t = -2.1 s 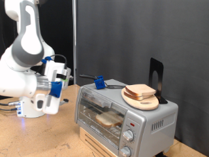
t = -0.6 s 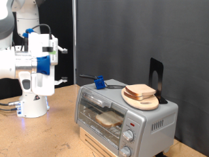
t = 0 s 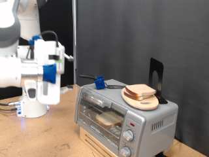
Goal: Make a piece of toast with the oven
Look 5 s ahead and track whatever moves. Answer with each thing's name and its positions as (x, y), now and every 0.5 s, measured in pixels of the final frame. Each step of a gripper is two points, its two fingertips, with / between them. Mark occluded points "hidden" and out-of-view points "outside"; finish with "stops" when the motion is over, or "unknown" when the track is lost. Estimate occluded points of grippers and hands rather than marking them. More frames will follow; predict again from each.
gripper: (72, 84)/(73, 64) (82, 101)/(83, 81) (82, 120)/(85, 99) (76, 121)/(80, 101) (76, 131)/(80, 110) (82, 135)/(85, 114) (92, 151)/(95, 130) outside/(100, 140) outside/(100, 142) outside/(102, 143) outside/(110, 143)

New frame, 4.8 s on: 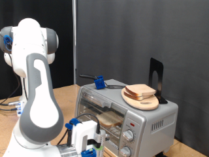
gripper: outside/(107, 142) outside/(112, 144) outside/(115, 144) outside/(118, 143) outside/(120, 140) (119, 156)/(121, 137) (119, 156)/(122, 137) (121, 150)/(122, 139) (122, 151)/(122, 151) (122, 151)/(122, 151) outside/(123, 147)

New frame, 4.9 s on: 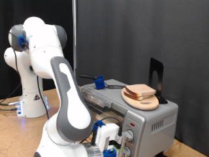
gripper: outside/(123, 148) outside/(125, 145) outside/(126, 146) outside/(127, 147) outside/(127, 149) outside/(126, 154) (124, 155)/(124, 155) (123, 155)/(123, 155) stops

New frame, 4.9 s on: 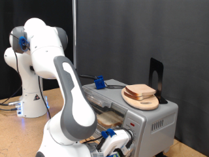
gripper: (122, 154)/(122, 154) (125, 154)/(125, 154) (125, 153)/(125, 153) (124, 153)/(124, 153) (124, 153)/(124, 153) (124, 153)/(124, 153) (124, 153)/(124, 153) (123, 153)/(123, 153) (120, 151)/(120, 151) (117, 156)/(120, 146) (112, 150)/(111, 132)

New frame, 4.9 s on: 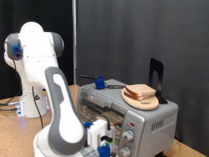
gripper: (114, 152)/(115, 135) (104, 142)/(100, 123) (108, 147)/(105, 129) (119, 154)/(118, 135) outside/(124, 139) outside/(125, 140) (126, 156)/(126, 146) (125, 153)/(125, 153) (123, 152)/(123, 152) (122, 151)/(122, 151) (121, 151)/(121, 151)

